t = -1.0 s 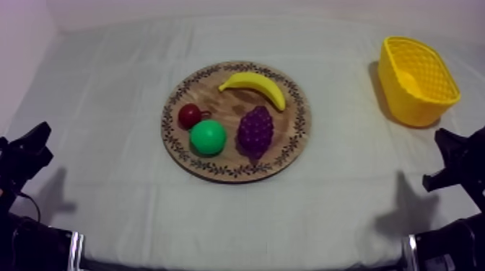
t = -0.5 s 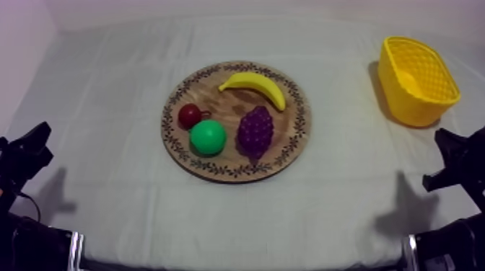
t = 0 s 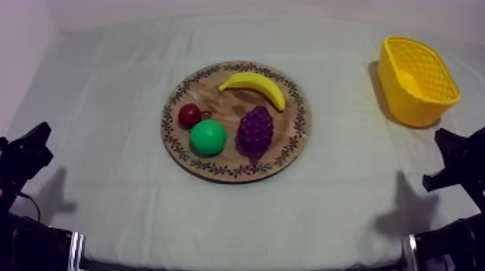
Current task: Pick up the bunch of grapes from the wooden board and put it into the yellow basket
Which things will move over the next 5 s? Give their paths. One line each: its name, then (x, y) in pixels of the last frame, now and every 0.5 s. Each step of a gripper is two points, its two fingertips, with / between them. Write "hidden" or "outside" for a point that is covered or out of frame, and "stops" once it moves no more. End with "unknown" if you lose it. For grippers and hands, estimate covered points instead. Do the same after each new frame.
robot's right gripper: (442, 137)/(443, 136) (442, 137)/(443, 137) (445, 107)/(446, 107) (408, 39)/(408, 39) outside outside (252, 49)/(252, 49) (230, 68)/(283, 53) (234, 111)/(287, 91) (235, 129)/(283, 111) (243, 130)/(275, 117)

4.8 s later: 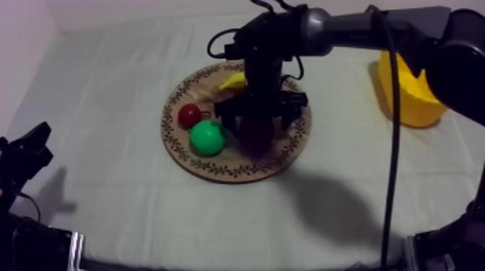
purple bunch of grapes: (255, 134) (264, 120) (318, 39) (422, 2) (425, 35) (425, 66) (414, 86) (417, 91) stops
robot's right gripper: (236, 135)/(282, 117) (247, 117)/(278, 106) (293, 34)/(327, 27) outside (429, 18)/(453, 18) (409, 54)/(438, 53) (407, 42)/(443, 38) (438, 33)/(469, 33) (454, 65)/(473, 63) (456, 110)/(459, 110) (445, 134)/(446, 134)

